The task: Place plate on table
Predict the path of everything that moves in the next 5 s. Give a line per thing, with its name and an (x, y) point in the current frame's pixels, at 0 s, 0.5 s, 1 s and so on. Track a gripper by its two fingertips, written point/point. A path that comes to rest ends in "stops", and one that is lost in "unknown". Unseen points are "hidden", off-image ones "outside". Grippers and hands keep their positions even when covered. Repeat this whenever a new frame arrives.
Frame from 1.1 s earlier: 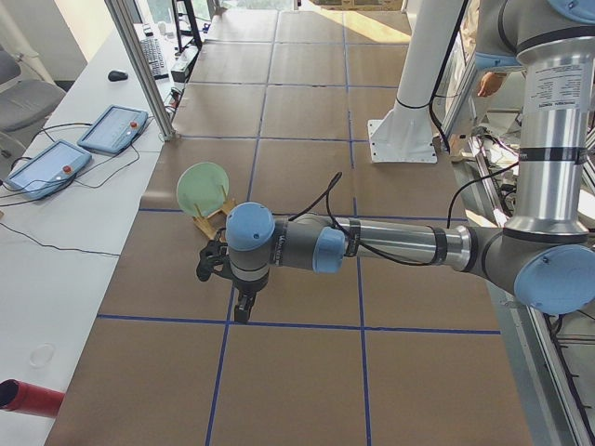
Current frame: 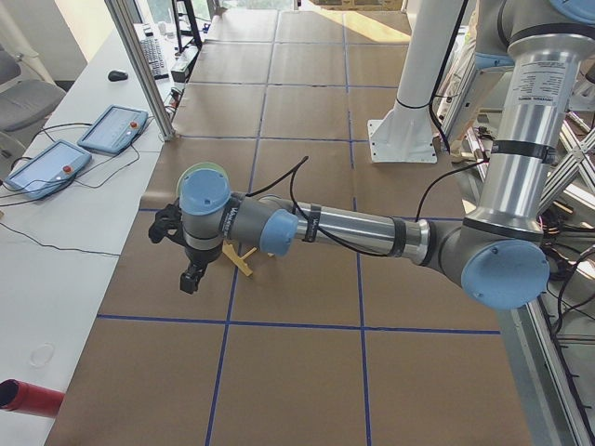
light green plate: (203, 190) hidden hidden hidden (203, 190) (213, 179) (229, 164) (244, 148) (262, 158) (280, 168) (294, 176)
black robot gripper: (187, 292)/(198, 275) (191, 258)/(197, 244) (191, 232)/(195, 221) (190, 210)/(194, 202) (188, 188)/(193, 183) (200, 168)/(205, 164) (218, 148)/(222, 144) (237, 129)/(240, 125) (254, 137)/(258, 132) (272, 147)/(275, 139) (275, 160)/(278, 152)

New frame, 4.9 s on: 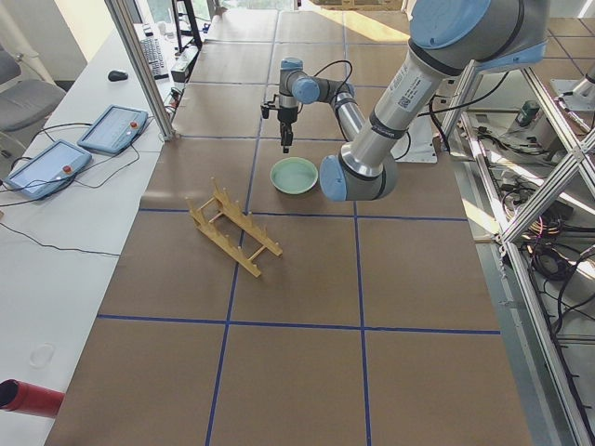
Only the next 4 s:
black robot gripper: (285, 153)/(287, 145) (248, 178)/(252, 170) (224, 220)/(229, 210) (222, 292)/(229, 276) (228, 315)/(235, 299) (237, 323)/(243, 307) (244, 329)/(249, 312) stops

